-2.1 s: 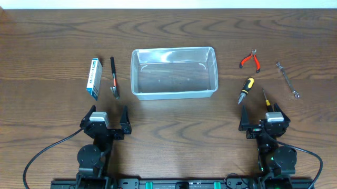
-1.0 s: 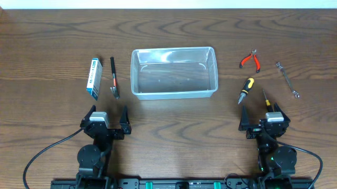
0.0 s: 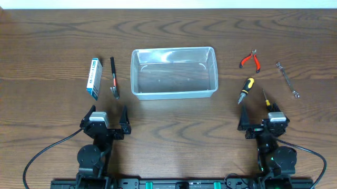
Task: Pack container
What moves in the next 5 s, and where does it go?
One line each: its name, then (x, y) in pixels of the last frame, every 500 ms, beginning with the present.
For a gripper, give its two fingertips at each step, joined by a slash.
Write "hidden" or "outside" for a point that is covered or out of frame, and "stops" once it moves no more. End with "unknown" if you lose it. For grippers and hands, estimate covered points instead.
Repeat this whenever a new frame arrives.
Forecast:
robot's left gripper: (97, 107)/(125, 108) (87, 114)/(117, 113) (89, 113)/(119, 110) stops
robot's right gripper: (243, 106)/(271, 104) (247, 101)/(277, 100) (247, 81)/(278, 82) (244, 77)/(269, 87) (237, 80)/(260, 89) (234, 80)/(256, 88) (232, 83)/(254, 91) (237, 85)/(253, 91) (241, 87)/(249, 90) (242, 87)/(248, 89) (240, 82)/(246, 84)

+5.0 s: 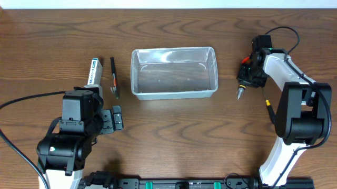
stubby yellow and black screwdriver: (244, 86) (243, 88) (245, 82) (231, 64) (194, 66) (185, 79) (184, 89) (184, 94) stops
robot's right gripper: (240, 82)/(246, 84) (239, 84)/(245, 85) (242, 77)/(248, 79) (224, 62)/(230, 61) (182, 65)/(185, 58) (179, 82)/(181, 76) (181, 92)/(182, 86) (176, 79)/(185, 58) (231, 33)/(260, 34) (249, 46)/(274, 53) (248, 62)/(271, 62)

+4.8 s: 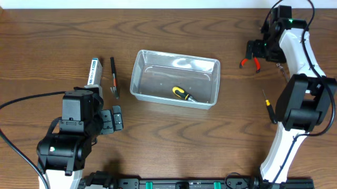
red-handled pliers: (250, 61) (250, 61) (251, 61) (250, 62) (250, 61) (247, 52) (218, 55) (194, 73) (191, 84) (192, 88) (193, 88)
robot's left gripper: (89, 113)/(119, 110) (89, 113)/(119, 111) (89, 113)/(119, 111) (89, 113)/(119, 111) (89, 113)/(119, 111) (89, 113)/(119, 111) (75, 117)/(105, 108) (49, 104)/(83, 92) (48, 91)/(83, 81) stops
robot's right gripper: (248, 58)/(271, 60) (247, 65)/(268, 62) (251, 65)/(262, 63) (255, 65)/(258, 65) (256, 66)/(257, 66) (263, 47)/(265, 47) (217, 62)/(217, 61) (197, 73)/(198, 72) (195, 85)/(196, 84) (194, 89)/(197, 84) (199, 86)/(203, 81)

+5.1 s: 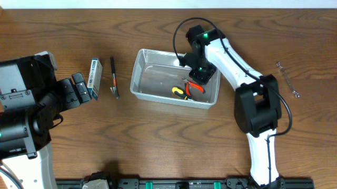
stubby yellow and black screwdriver: (184, 94) (184, 94) (186, 94) (188, 91) (189, 88) stops
red-handled pliers: (193, 88) (193, 88) (196, 87) (197, 84) (197, 80) stops
clear plastic container: (175, 79) (175, 79) (179, 78) (181, 75) (181, 73) stops
robot's right gripper: (200, 83)/(204, 79) (208, 75)/(210, 72) (217, 71)/(220, 68) (218, 64)/(221, 60) (215, 57)/(219, 52) (214, 59)/(219, 55) (241, 67)/(270, 57) (273, 101)/(308, 107) (268, 116)/(300, 124) (275, 106)/(304, 110) (264, 103)/(289, 102)

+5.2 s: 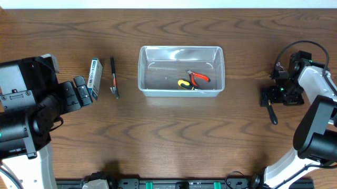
thin black and yellow screwdriver: (270, 108) (270, 108) (270, 108) (270, 108) (270, 108) (269, 108) (268, 108) (267, 108) (267, 102) (259, 88) (222, 53)
robot's right gripper: (262, 105)/(285, 104) (257, 113)/(281, 110) (258, 113)/(283, 106) (258, 112)/(280, 104) (257, 113)/(274, 108) (261, 113)/(274, 111) (264, 112)/(271, 111) (266, 112)/(270, 111) (266, 112)/(269, 111) (263, 86)/(266, 85) (212, 58)/(214, 55)

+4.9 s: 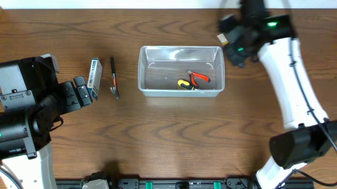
thin black and yellow screwdriver: (231, 50) (185, 64) (181, 71) (178, 69) (176, 65) stops
robot's right gripper: (225, 55)/(227, 53) (185, 69)/(185, 66) (183, 86)/(185, 72) (195, 53)/(208, 31) (301, 51)/(336, 45) (288, 72)/(314, 69) (279, 82)/(299, 80) (279, 81)/(300, 78) (279, 84)/(295, 82) (285, 83)/(289, 83) (286, 83)/(286, 83)

